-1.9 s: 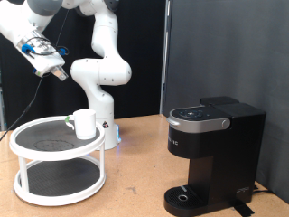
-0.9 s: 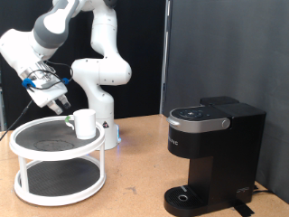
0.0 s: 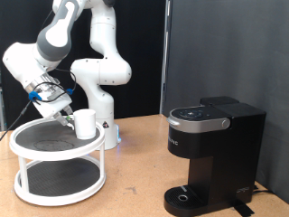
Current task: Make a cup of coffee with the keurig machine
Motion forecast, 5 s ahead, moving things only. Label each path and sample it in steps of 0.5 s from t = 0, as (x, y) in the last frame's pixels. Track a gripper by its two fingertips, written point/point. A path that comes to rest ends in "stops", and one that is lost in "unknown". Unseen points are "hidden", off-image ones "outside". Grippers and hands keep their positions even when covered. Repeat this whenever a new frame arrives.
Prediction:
white mug: (84, 124) (84, 124) (84, 123) (83, 105) (93, 104) (107, 110) (124, 118) (131, 128) (135, 144) (141, 160) (158, 171)
gripper: (73, 119)/(68, 124) (71, 121)/(70, 122) (70, 120)/(70, 120) (69, 105)/(69, 105) (76, 103)/(76, 103) (92, 110)/(92, 110) (112, 116)/(112, 116) (115, 122)/(115, 122) (117, 140)/(117, 140) (126, 153)/(126, 154) (143, 164)/(143, 164)

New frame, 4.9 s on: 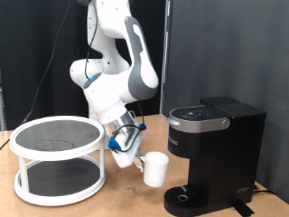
white mug: (155, 169) (170, 177) (180, 180) (180, 185) stops
gripper: (140, 162)/(140, 162) (155, 169)/(155, 169) (165, 173)/(164, 173) (167, 173)/(167, 174) (163, 169)/(161, 179) (146, 162)/(144, 174) (147, 155)/(146, 167) (156, 134)/(157, 145) (158, 123)/(161, 134) (165, 102)/(170, 109) (169, 76)/(175, 79)

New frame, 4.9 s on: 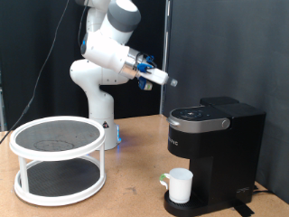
gripper: (169, 81)/(175, 85) (169, 66)/(175, 68) (173, 69)/(182, 67) (172, 70)/(186, 70) (172, 69)/(186, 70) (177, 73)/(192, 74) (182, 86)/(198, 88) (188, 97)/(196, 98) (192, 106)/(192, 106) (192, 112)/(192, 112) (192, 113)/(192, 113)

